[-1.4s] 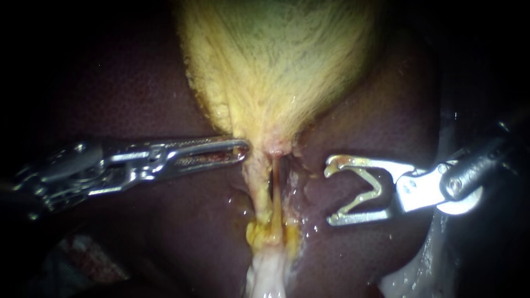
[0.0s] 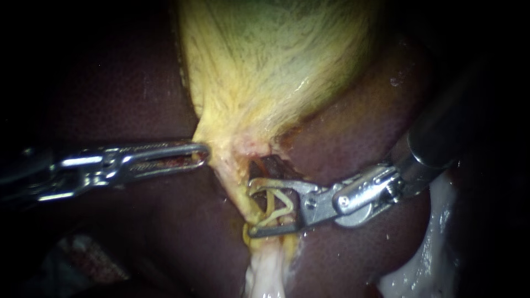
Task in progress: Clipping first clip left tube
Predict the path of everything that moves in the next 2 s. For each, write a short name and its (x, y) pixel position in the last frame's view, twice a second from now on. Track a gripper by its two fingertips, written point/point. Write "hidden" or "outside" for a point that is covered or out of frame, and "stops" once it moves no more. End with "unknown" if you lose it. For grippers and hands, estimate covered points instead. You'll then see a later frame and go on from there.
pale yellow surgical clip: (270, 208) (262, 219) (249, 230) (247, 227) (246, 225)
left gripper: (209, 150)/(208, 157) (220, 141)/(220, 147) (226, 134)/(226, 141) stops
right gripper: (249, 185)/(249, 233) (242, 196)/(242, 244) (231, 208)/(231, 256) (227, 216)/(226, 241) (224, 220)/(223, 233)

